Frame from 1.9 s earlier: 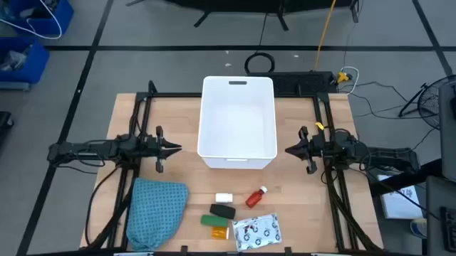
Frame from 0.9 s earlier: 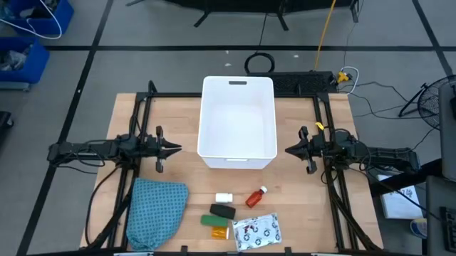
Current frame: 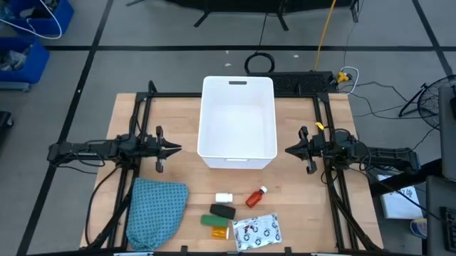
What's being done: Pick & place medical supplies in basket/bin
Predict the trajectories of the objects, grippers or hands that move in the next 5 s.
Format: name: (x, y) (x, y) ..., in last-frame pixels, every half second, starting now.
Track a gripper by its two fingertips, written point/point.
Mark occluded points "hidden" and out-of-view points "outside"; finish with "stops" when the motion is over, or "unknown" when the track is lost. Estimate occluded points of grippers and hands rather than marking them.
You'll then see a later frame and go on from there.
white plastic bin: (237, 122) (237, 122) (237, 122) (237, 122) (237, 122) (237, 122) (236, 132) (236, 131) (235, 131) (235, 129) (234, 121)
robot's left gripper: (182, 147)/(182, 149) (182, 147)/(182, 149) (182, 148)/(182, 150) (181, 145)/(182, 147) (181, 144)/(182, 146) (181, 139)/(181, 141) (181, 139)/(181, 141) (181, 144)/(182, 146) (181, 142)/(181, 143) (181, 133)/(182, 134) (181, 130)/(182, 131)
robot's right gripper: (285, 151)/(285, 151) (285, 151)/(285, 151) (285, 151)/(285, 151) (285, 151)/(285, 151) (292, 142)/(292, 138) (260, 158)/(259, 149) (261, 164)/(260, 151) (263, 155)/(266, 141) (264, 194)/(264, 194) (241, 194)/(241, 194) (226, 178)/(226, 178)

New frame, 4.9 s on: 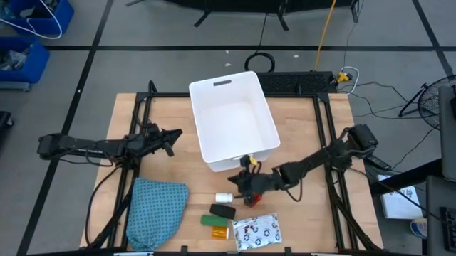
robot's left gripper: (182, 130)/(183, 132) (183, 132)/(184, 134) (185, 136)/(186, 137) (185, 133)/(186, 134) (191, 123)/(192, 124) (197, 121)/(198, 122) (196, 116)/(197, 117) (200, 120)/(201, 121) (199, 119)/(200, 121) (193, 141)/(194, 143) (193, 149)/(193, 152)
robot's right gripper: (228, 178)/(228, 178) (244, 180)/(244, 180) (287, 134)/(287, 134) (283, 135)/(283, 135) (274, 137)/(274, 137) (279, 135)/(279, 135) (265, 147)/(265, 147) (262, 147)/(262, 147) (273, 144)/(273, 144) (272, 168)/(272, 168) (268, 192)/(268, 189)

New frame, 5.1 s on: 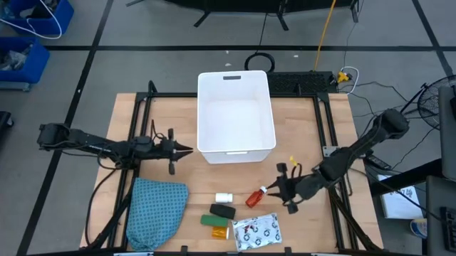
red bottle with white cap: (256, 197) (256, 197) (256, 197) (256, 198) (256, 197) (256, 197) (255, 196) (253, 194) (261, 157) (239, 97) (231, 107)
robot's right gripper: (267, 194)/(265, 189) (267, 204)/(261, 193) (265, 195)/(260, 185) (264, 195)/(259, 185) (262, 196)/(257, 188) (263, 197)/(258, 189) (261, 197)/(258, 191) (260, 194)/(257, 188) (268, 160)/(268, 152) (250, 102)/(251, 95) (237, 103)/(235, 98)

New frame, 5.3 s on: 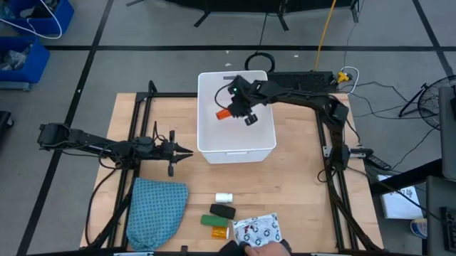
red bottle with white cap: (226, 113) (229, 117) (232, 112) (235, 107) stops
robot's left gripper: (193, 153)/(193, 155) (193, 153)/(193, 155) (193, 153)/(193, 155) (193, 149)/(193, 151) (193, 147)/(193, 150) (193, 147)/(193, 149) (198, 153)/(198, 155) (200, 187)/(199, 189) (208, 209)/(205, 224) (208, 215)/(205, 233) (210, 214)/(207, 230)
robot's right gripper: (235, 111)/(233, 106) (238, 114)/(236, 109) (243, 99)/(240, 88) (269, 113)/(268, 110) (291, 136)/(291, 136) (284, 141)/(284, 141) (284, 134)/(284, 134) stops

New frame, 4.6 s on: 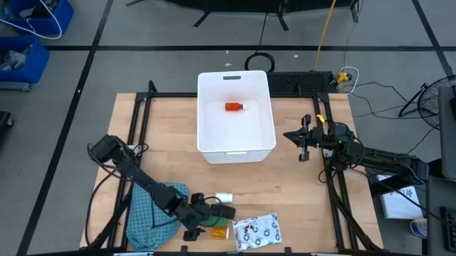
green bandage roll: (214, 221) (214, 221) (209, 221) (187, 185) (168, 141) (184, 109) (234, 104) (247, 117) (246, 126) (244, 130) (241, 134)
robot's left gripper: (208, 214)/(205, 232) (211, 214)/(208, 229) (204, 219)/(203, 223) (185, 181)/(184, 186) (170, 137)/(171, 142) (173, 102)/(175, 107) (236, 100)/(236, 105) (242, 118)/(242, 122) (241, 125)/(240, 129) (238, 128)/(237, 132) (237, 126)/(236, 136)

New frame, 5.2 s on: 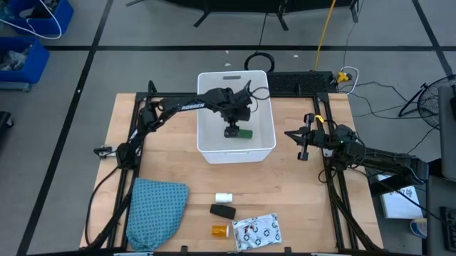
robot's left gripper: (237, 118)/(236, 130) (212, 113)/(210, 122) (195, 136)/(195, 136) stops
robot's right gripper: (285, 133)/(285, 133) (285, 133)/(285, 133) (285, 133)/(285, 133) (285, 133)/(285, 133) (280, 127)/(280, 127) (238, 171)/(238, 161) (219, 199)/(219, 185) (222, 202)/(222, 189) (227, 201)/(227, 189) stops

